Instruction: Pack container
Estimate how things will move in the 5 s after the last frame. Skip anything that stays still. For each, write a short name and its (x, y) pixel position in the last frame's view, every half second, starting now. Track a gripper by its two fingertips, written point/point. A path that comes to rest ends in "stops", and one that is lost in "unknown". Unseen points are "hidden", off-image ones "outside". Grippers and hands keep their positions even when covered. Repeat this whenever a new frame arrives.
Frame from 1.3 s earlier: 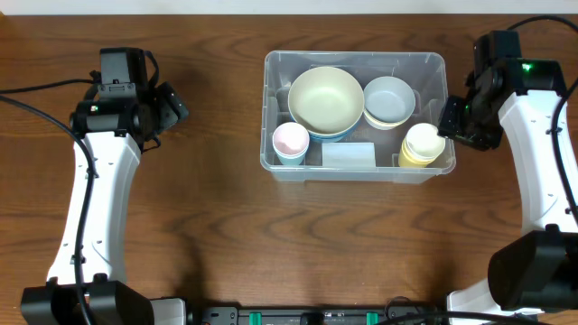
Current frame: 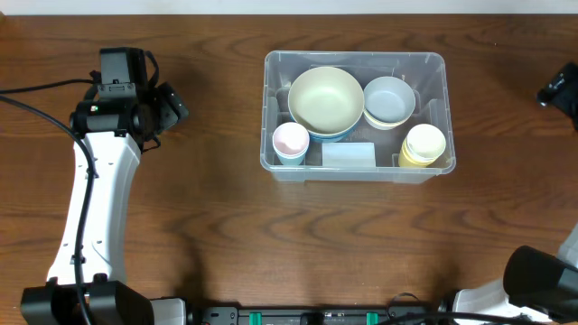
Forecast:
robot's right gripper: (551, 103)/outside (531, 105)/(576, 145) (529, 105)/(575, 145) (531, 103)/(576, 143) (505, 113)/(549, 147) (462, 157)/(504, 174) (435, 174)/(475, 183) (436, 177)/(483, 183) stops

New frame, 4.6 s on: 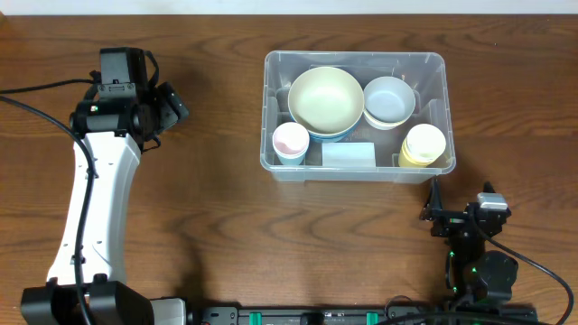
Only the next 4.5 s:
robot's left gripper: (130, 133)/(171, 106) (130, 133)/(171, 106) (130, 133)/(171, 106) (143, 123)/(186, 102) (140, 138)/(187, 124) (136, 179)/(183, 169) (138, 177)/(186, 170) (154, 183)/(202, 182) stops

